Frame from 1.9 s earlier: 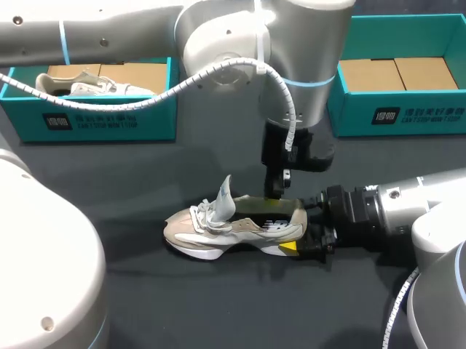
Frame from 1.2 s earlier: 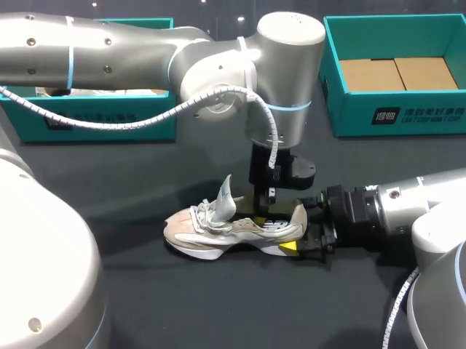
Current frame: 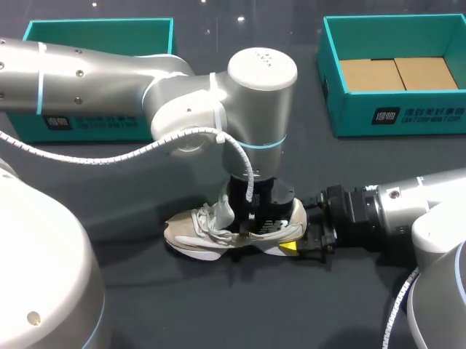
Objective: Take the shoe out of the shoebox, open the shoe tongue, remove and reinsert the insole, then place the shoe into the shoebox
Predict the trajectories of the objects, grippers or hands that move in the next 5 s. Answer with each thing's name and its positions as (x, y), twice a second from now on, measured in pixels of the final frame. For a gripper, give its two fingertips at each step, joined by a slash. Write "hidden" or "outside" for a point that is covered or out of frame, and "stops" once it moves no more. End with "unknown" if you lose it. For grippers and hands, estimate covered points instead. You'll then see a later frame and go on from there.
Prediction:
blue and black insole: (235, 230) (235, 230) (235, 230) (236, 225) (237, 219) (241, 216) (245, 213) (249, 211) stops
robot's left gripper: (241, 237)/(241, 243) (244, 234)/(245, 243) (246, 228)/(246, 229) (243, 221)/(244, 223) (237, 212)/(237, 213) (241, 206)/(241, 207) (251, 202)/(251, 203) (264, 204)/(265, 207) (265, 199)/(270, 216) stops

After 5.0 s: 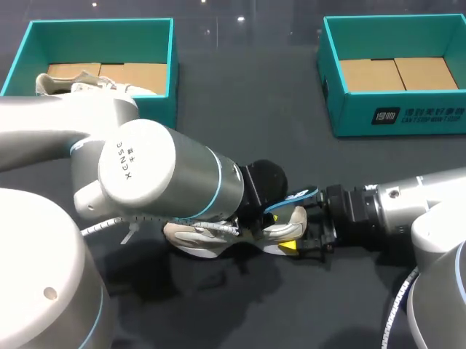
blue and black insole: (251, 212) (251, 212) (251, 212) (251, 212) (255, 207) (265, 193) (274, 175) (271, 165) (273, 138) (257, 126) (241, 115)
robot's left gripper: (265, 199)/(272, 217) (268, 199)/(275, 216) (273, 199)/(280, 214) (280, 201)/(285, 212) (290, 202)/(291, 204) (295, 180)/(296, 181) (304, 154)/(305, 156) (298, 144)/(299, 145) (302, 117)/(302, 118) (277, 100)/(278, 101) (268, 85)/(268, 85)

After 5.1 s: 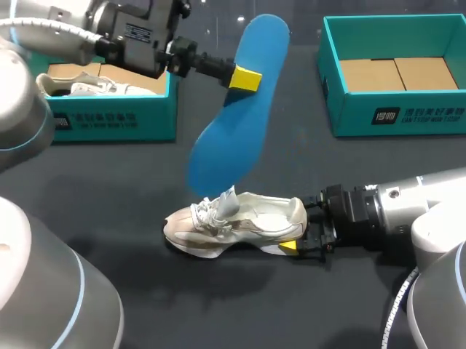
blue and black insole: (237, 113) (217, 116) (237, 108) (221, 112) (213, 108) stops
robot's left gripper: (259, 82)/(260, 82) (236, 87)/(236, 88) (252, 75)/(252, 76) (234, 81)/(234, 82) (226, 77)/(225, 78) stops
robot's right gripper: (280, 246)/(279, 216) (280, 246)/(279, 216) (280, 246)/(279, 216) (280, 246)/(279, 216) (280, 246)/(279, 216) (281, 245)/(280, 216) (288, 249)/(289, 215) (298, 240)/(299, 207) (297, 235)/(301, 202) (279, 225)/(288, 194) (274, 222)/(283, 190)

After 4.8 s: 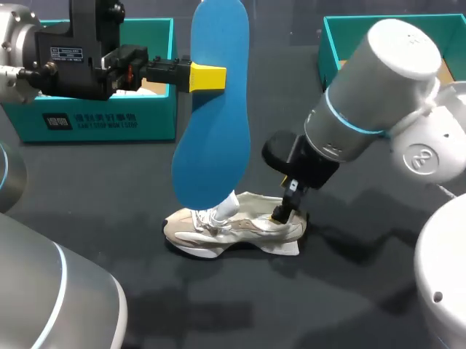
beige and white sneaker: (235, 225) (235, 225) (235, 225) (235, 225) (235, 225) (235, 225) (236, 224) (236, 224) (237, 219) (243, 207) (255, 201)
robot's right gripper: (273, 222)/(284, 191) (271, 220)/(280, 189) (268, 220)/(276, 188) (268, 215)/(274, 182) (266, 209)/(272, 176) (266, 211)/(271, 180) (264, 213)/(268, 191) (264, 208)/(264, 207) (264, 207)/(265, 206) (273, 204)/(274, 202) (280, 205)/(282, 204)

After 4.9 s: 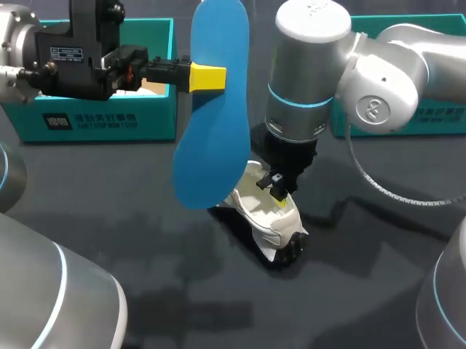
robot's right gripper: (279, 205)/(281, 204) (280, 205)/(281, 204) (275, 210)/(277, 210) (276, 217)/(278, 217) (277, 217)/(279, 217) (276, 221)/(278, 221) (266, 213)/(291, 215) (278, 201)/(314, 205) (285, 175)/(313, 182) (300, 165)/(316, 178) (302, 147)/(314, 166)

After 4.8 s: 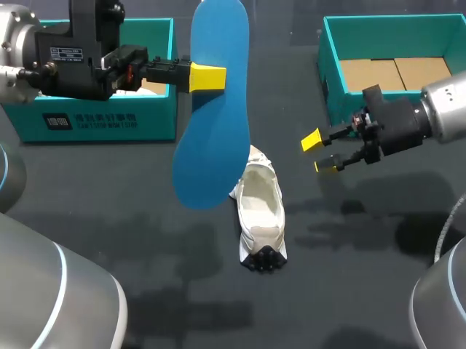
blue and black insole: (213, 108) (215, 96) (216, 84) (218, 76) (221, 84) (223, 92) (228, 101) (234, 111) (240, 121) (248, 119) (250, 121)
robot's left gripper: (225, 77)/(225, 78) (225, 69)/(225, 71) (222, 73)/(222, 76) (225, 72)/(225, 76) (222, 84)/(222, 88) (227, 108)/(227, 111) (226, 115)/(226, 118) (235, 134)/(235, 136) (245, 139)/(245, 141) (253, 138)/(253, 139) (257, 141)/(256, 142)
robot's right gripper: (302, 148)/(314, 167) (301, 132)/(310, 156) (303, 115)/(310, 144) (305, 98)/(306, 130) (301, 100)/(301, 132) (299, 94)/(298, 129) (294, 97)/(293, 131) (281, 97)/(283, 130) (264, 101)/(267, 132) (256, 107)/(257, 125) (250, 107)/(251, 120)

